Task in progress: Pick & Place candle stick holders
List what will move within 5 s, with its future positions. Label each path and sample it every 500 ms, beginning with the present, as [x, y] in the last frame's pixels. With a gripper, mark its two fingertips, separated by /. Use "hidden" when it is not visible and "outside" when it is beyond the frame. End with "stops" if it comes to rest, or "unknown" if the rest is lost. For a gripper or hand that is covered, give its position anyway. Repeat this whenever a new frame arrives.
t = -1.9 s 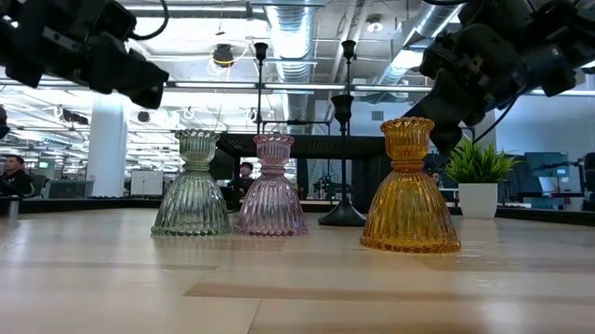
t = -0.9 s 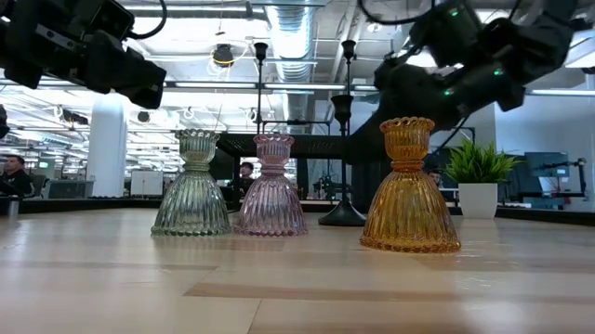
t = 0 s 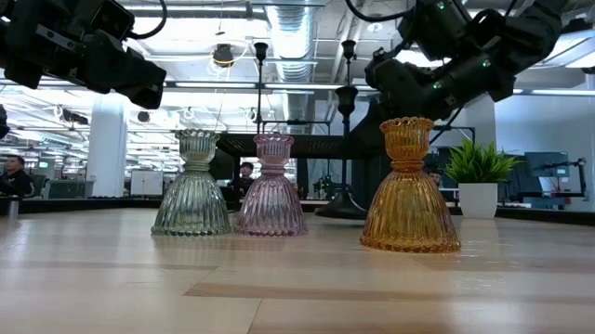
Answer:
short black metal candlestick holder: [344, 153] [314, 107] [311, 94] [308, 84] [310, 86] [310, 87] [311, 90] [311, 91] [307, 93] stops
robot's right gripper: [338, 152]/[338, 152] [308, 104]/[308, 104] [297, 69]/[297, 69] [305, 83]/[305, 83] [306, 84]/[306, 84] [308, 86]/[308, 86] [310, 91]/[310, 91] [306, 87]/[308, 88] [302, 82]/[308, 88] [320, 105]/[324, 110] [315, 101]/[315, 101]

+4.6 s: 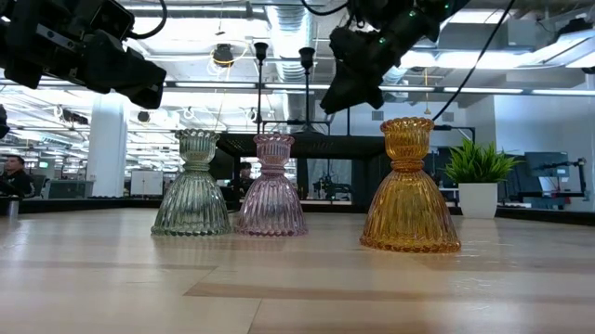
robot's right gripper: [322, 107]/[325, 111] [312, 112]/[312, 112] [296, 141]/[296, 141] [300, 114]/[300, 114] [301, 114]/[301, 114] [298, 106]/[298, 106] [297, 105]/[297, 105] [298, 109]/[298, 109] [285, 128]/[285, 128] [286, 112]/[286, 112] [288, 107]/[288, 107]

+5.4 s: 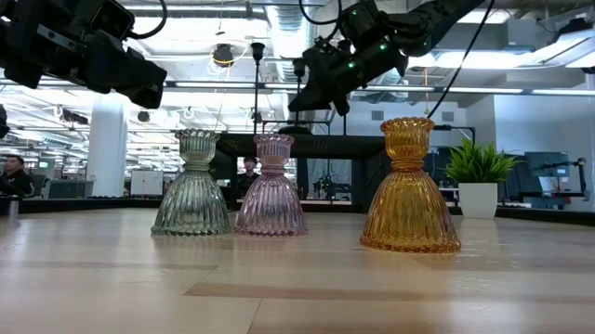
short black metal candlestick holder: [297, 98] [297, 96] [297, 96] [297, 96] [297, 96] [297, 94] [297, 90] [298, 86] [297, 91] [296, 96] [295, 98]
robot's right gripper: [289, 108]/[289, 108] [291, 115]/[291, 115] [302, 85]/[302, 85] [299, 83]/[303, 86] [284, 84]/[292, 91] [286, 89]/[287, 89] [290, 73]/[290, 73] [293, 78]/[293, 78] [286, 94]/[286, 94] [288, 98]/[288, 98] [288, 98]/[290, 99]

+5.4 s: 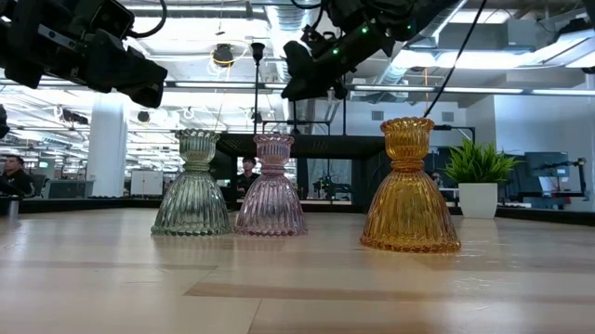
robot's right gripper: [283, 96]/[288, 98] [283, 102]/[293, 106] [299, 99]/[310, 104] [378, 82]/[380, 92] [416, 66]/[413, 73] [448, 111]/[444, 116] [484, 190]/[478, 192] [465, 190]/[463, 191] [464, 166]/[435, 178] [470, 148]/[420, 173] [450, 142]/[409, 165]

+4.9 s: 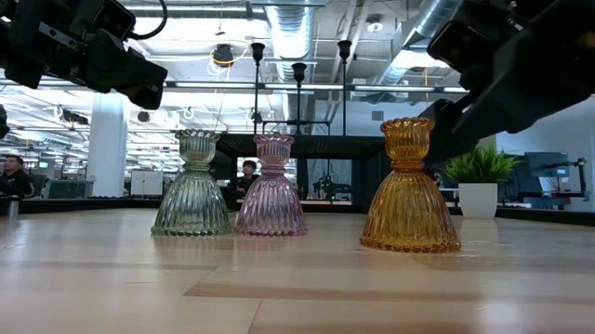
amber glass candlestick holder: [409, 186] [409, 186] [409, 186] [407, 186] [406, 186] [412, 179] [392, 127] [364, 89] [345, 71] [343, 86] [342, 110]
robot's right gripper: [456, 141]/[412, 166] [438, 129]/[401, 157] [446, 164]/[406, 185] [421, 153]/[382, 178] [404, 156]/[382, 174] [398, 160]/[386, 170] [378, 106]/[370, 120] [353, 68]/[351, 81] [334, 59]/[336, 69] [334, 74]/[338, 80] [332, 108]/[337, 112]

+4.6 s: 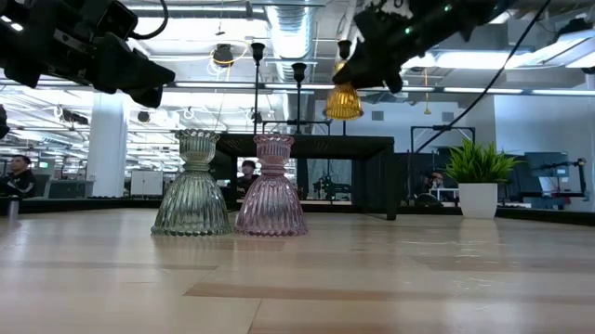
amber glass candlestick holder: [344, 91] [342, 115] stops
robot's left gripper: [169, 74]/[168, 73] [168, 74]/[168, 73] [168, 74]/[168, 73] [168, 74]/[168, 73] [168, 74]/[168, 73] [168, 74]/[168, 73] [168, 74]/[168, 73] [170, 82]/[169, 82] [171, 95]/[170, 94] [164, 132]/[163, 132] [140, 138]/[139, 138]
robot's right gripper: [334, 81]/[338, 87] [331, 111]/[336, 115] [334, 111]/[340, 115] [332, 111]/[342, 116] [357, 57]/[363, 70] [401, 15]/[393, 45] [400, 72]/[395, 86] [366, 130]/[368, 135] [358, 129]/[363, 135] [350, 134]/[358, 139] [350, 134]/[358, 139]

